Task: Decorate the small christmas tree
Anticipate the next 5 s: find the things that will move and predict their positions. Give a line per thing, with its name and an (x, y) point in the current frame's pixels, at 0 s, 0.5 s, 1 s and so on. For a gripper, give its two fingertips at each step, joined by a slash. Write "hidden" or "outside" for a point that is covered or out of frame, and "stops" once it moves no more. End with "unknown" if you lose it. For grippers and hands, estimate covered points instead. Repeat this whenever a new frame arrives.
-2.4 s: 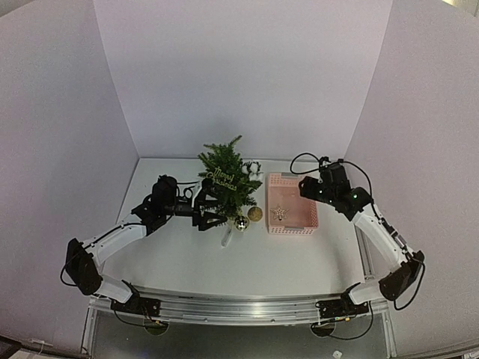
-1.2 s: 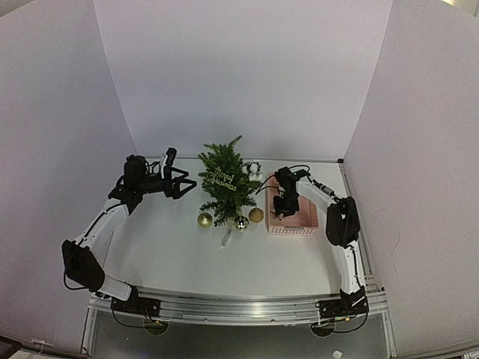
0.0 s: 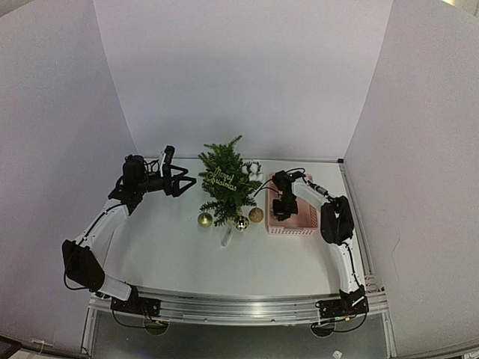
gold star tree topper: (279, 213) (286, 189) (278, 160) (243, 145) (218, 146) (212, 146) (211, 147) (211, 150) stops
left gripper: (188, 171)/(196, 180) (187, 168)/(196, 178) (186, 163)/(193, 175) (194, 157)/(199, 173) (204, 150)/(208, 166) (203, 145)/(208, 159) (204, 149)/(209, 163) (206, 155)/(209, 166) (206, 158)/(208, 162) (206, 158)/(207, 160) (204, 158)/(205, 159)
right gripper: (277, 217)/(281, 219) (283, 193)/(286, 195) (275, 168)/(278, 168) (240, 156)/(243, 154) (215, 157)/(217, 156) (209, 158)/(212, 156) (208, 159)/(211, 158) (208, 162)/(211, 161) (208, 163)/(210, 161) (205, 165)/(212, 159) (208, 167)/(223, 153)

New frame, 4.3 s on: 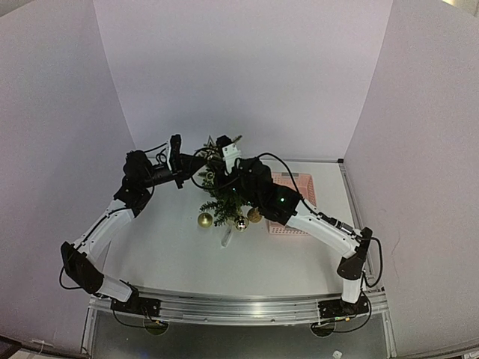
gold star tree topper: (210, 150) (207, 149) (210, 154) (212, 159) (213, 161) (224, 153) (232, 131) (231, 140) stops
left gripper: (207, 159)/(207, 162) (205, 156)/(206, 157) (204, 162)/(205, 164) (207, 169)/(207, 171) (209, 171)/(209, 173) (200, 157)/(207, 174) (191, 157)/(202, 174) (186, 159)/(199, 174) stops
right gripper: (208, 162)/(210, 161) (202, 169)/(216, 156) (219, 164)/(235, 147) (218, 163)/(227, 149) (214, 164)/(218, 159) (226, 155)/(228, 152) (232, 134)/(233, 131) (228, 142)/(230, 140) stops

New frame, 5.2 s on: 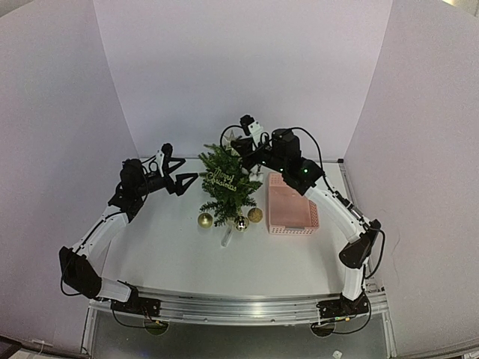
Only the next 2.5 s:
left gripper: (186, 160)/(198, 175) (186, 160)/(198, 175) (185, 160)/(198, 175) (183, 160)/(196, 174) (152, 170)/(169, 173) (148, 212)/(158, 210)
right gripper: (231, 144)/(232, 141) (231, 146)/(232, 143) (229, 151)/(236, 145) (229, 158)/(244, 147) (292, 167)/(305, 165) (326, 212)/(335, 215)

